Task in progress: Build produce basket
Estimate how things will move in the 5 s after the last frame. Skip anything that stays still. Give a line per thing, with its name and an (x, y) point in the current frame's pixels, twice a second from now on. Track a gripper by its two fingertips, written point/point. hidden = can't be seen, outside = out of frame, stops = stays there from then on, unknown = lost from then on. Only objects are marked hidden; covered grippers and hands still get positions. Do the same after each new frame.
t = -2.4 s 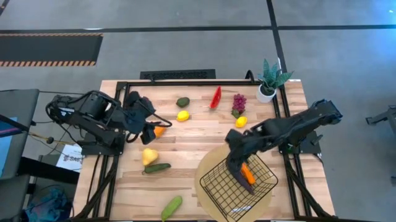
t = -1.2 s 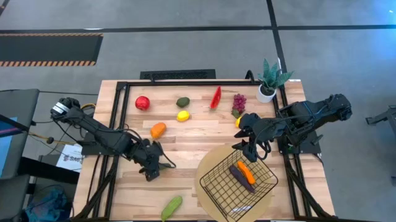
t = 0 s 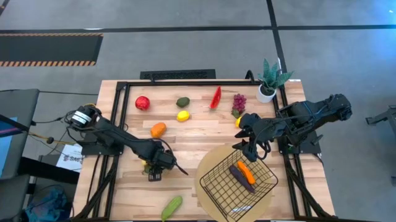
robot's left gripper: (158, 161)/(158, 170) (160, 163)/(161, 171) (166, 164)/(166, 166) (184, 154)/(184, 156) (192, 147)/(191, 150) (210, 138)/(210, 140) (181, 131)/(181, 133) (174, 132)/(174, 134) (201, 136)/(201, 139) stops
robot's right gripper: (232, 148)/(235, 138) (232, 148)/(235, 138) (232, 148)/(235, 138) (232, 143)/(234, 136) (249, 115)/(249, 114) (261, 96)/(261, 96) (252, 122)/(252, 122) (249, 150)/(249, 150) (230, 131)/(230, 130) (217, 124)/(218, 123) (216, 139)/(218, 133)

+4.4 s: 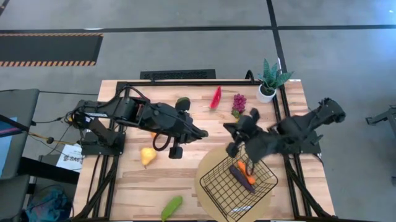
dark green cucumber: hidden hidden hidden hidden hidden (203, 140) (234, 156) (245, 170) (240, 180) (236, 185) (235, 186)
robot's left gripper: (201, 134)/(201, 137) (200, 135)/(200, 138) (200, 135)/(200, 138) (200, 135)/(200, 138) (200, 135)/(199, 140) (199, 133)/(198, 144) (182, 134)/(181, 144) stops
robot's right gripper: (222, 124)/(223, 123) (217, 138)/(219, 134) (208, 138)/(214, 124) (201, 137)/(205, 122) (201, 137)/(202, 129) (203, 134)/(203, 133) (234, 147)/(234, 147) (246, 174)/(246, 173) (237, 176)/(237, 175) (232, 180)/(232, 180) (230, 180)/(230, 180)

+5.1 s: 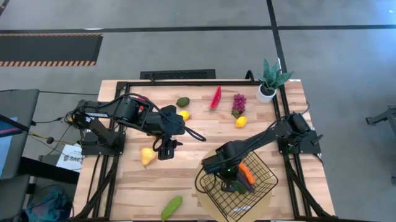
robot's left gripper: (182, 134)/(181, 144) (182, 134)/(181, 144) (182, 134)/(181, 144) (182, 134)/(181, 144) (180, 134)/(180, 144) (177, 130)/(178, 140) (169, 132)/(172, 141) (153, 154)/(159, 161) (156, 188)/(163, 193) (166, 204)/(172, 209) (167, 207)/(173, 212)
robot's right gripper: (230, 181)/(230, 180) (233, 182)/(233, 181) (232, 183)/(232, 182) (231, 183)/(231, 180) (230, 182)/(231, 177) (231, 180)/(233, 172) (229, 154)/(231, 147) (243, 136)/(245, 128) (246, 138)/(247, 129) stops

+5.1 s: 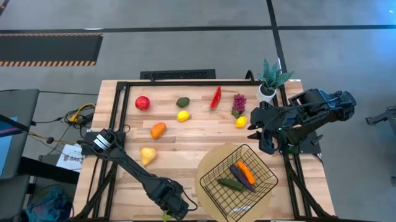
light green gourd: (172, 208) (174, 204) (173, 178) (175, 125) (175, 128) (176, 132) (176, 131) (176, 130) (181, 131) (212, 121) (239, 154)
robot's left gripper: (167, 208)/(174, 213) (173, 209)/(175, 211) (167, 179)/(167, 179) (171, 130)/(171, 130) (170, 132)/(170, 132) (171, 135)/(171, 136) (172, 136)/(172, 137) (172, 135)/(172, 136) (174, 137)/(175, 144) (173, 134)/(174, 144) (173, 121)/(175, 130)
robot's right gripper: (248, 139)/(248, 130) (248, 140)/(248, 131) (247, 139)/(247, 132) (235, 132)/(236, 126) (192, 140)/(190, 133) (181, 143)/(179, 129) (178, 136)/(176, 120) (176, 129)/(176, 124) (181, 127)/(180, 122) (213, 120)/(213, 116) (242, 159)/(244, 156)

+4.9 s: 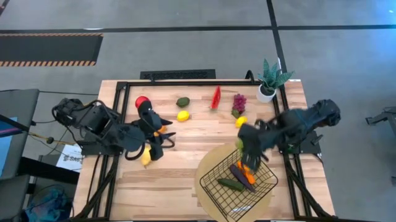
light green gourd: (241, 147) (232, 181) hidden hidden (228, 194) stops
robot's left gripper: (173, 124)/(175, 132) (173, 117)/(175, 126) (168, 123)/(170, 132) (167, 124)/(169, 133) (167, 124)/(169, 133) (167, 124)/(169, 132) (167, 124)/(168, 132) (164, 122)/(166, 130) (159, 113)/(162, 120) (141, 106)/(145, 112) (150, 112)/(154, 116)
robot's right gripper: (243, 151)/(244, 147) (231, 183)/(233, 180) (230, 192)/(231, 188) (224, 189)/(226, 186) (223, 191)/(224, 188) (222, 194)/(224, 191) (221, 196)/(225, 187) (223, 191)/(227, 182) (214, 153)/(217, 146) (230, 112)/(233, 107) (254, 110)/(257, 106)

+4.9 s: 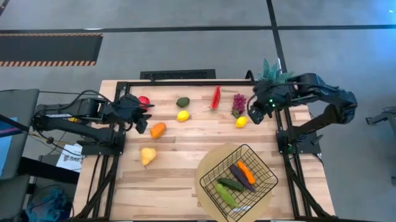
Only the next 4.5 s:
robot's left gripper: (148, 111)/(151, 116) (154, 110)/(159, 113) (136, 108)/(141, 110) (145, 112)/(149, 114) (147, 113)/(151, 115) (148, 113)/(152, 116) stops
robot's right gripper: (251, 108)/(254, 104) (257, 116)/(260, 112) (266, 112)/(270, 109) (266, 110)/(270, 108) (248, 121)/(254, 118) (240, 124)/(247, 120) (234, 124)/(242, 121) (237, 120)/(246, 121) (238, 125)/(246, 126) (234, 123)/(242, 124)

